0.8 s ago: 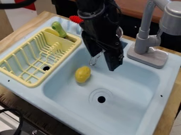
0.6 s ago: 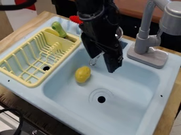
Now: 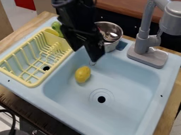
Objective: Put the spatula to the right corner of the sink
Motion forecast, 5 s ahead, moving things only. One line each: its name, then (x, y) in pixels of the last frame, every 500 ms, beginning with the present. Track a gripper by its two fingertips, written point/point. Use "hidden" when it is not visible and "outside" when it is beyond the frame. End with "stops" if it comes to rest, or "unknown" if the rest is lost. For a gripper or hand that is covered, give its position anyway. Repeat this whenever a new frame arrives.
green-handled spatula: (63, 34) (63, 34) (63, 34) (63, 34) (63, 34) (63, 34) (63, 35) (64, 33) (64, 27) (59, 21) (56, 29)
black robot gripper: (75, 51)/(94, 61) (50, 33)/(69, 40) (43, 27)/(58, 31) (43, 26)/(55, 29) (47, 27)/(60, 30) (52, 32)/(66, 36) (55, 37)/(64, 39) (58, 35)/(66, 36) (55, 27)/(64, 28) (49, 20)/(59, 21) (45, 26)/(55, 28)

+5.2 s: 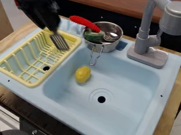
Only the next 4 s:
green-handled spatula: (55, 32) (89, 70) (126, 98) (135, 105) (133, 102) (132, 100) stops
black robot gripper: (43, 28)/(54, 31) (78, 65)/(90, 71) (112, 93)/(126, 98) (125, 102)/(140, 109) (123, 96)/(143, 105) (122, 91)/(146, 100) (110, 82)/(134, 91) (95, 72)/(118, 81) (81, 62)/(103, 71)

